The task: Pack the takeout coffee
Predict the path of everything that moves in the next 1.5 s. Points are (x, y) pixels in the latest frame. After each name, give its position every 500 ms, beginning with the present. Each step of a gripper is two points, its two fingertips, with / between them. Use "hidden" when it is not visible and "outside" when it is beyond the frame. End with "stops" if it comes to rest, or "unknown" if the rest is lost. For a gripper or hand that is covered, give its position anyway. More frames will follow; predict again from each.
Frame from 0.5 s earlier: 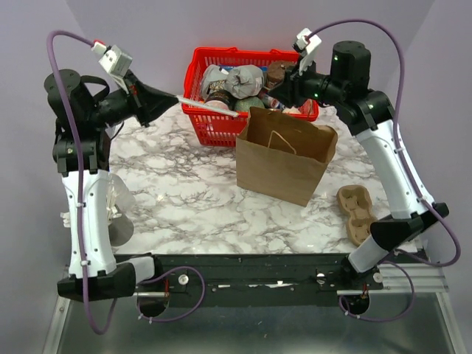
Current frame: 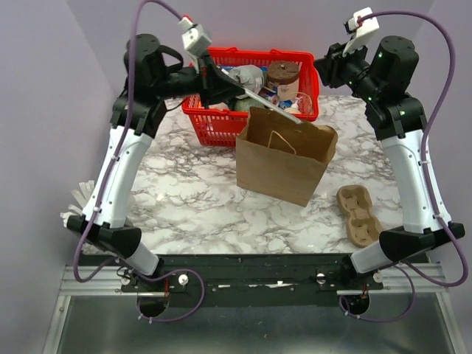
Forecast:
robot's left gripper: (244, 88)/(244, 88) (288, 124)/(289, 129) (262, 85)/(277, 110) (182, 67)/(208, 81)
robot's right gripper: (315, 61)/(325, 57) (326, 67)/(337, 63) (317, 74)/(331, 67) (316, 90)/(342, 83)

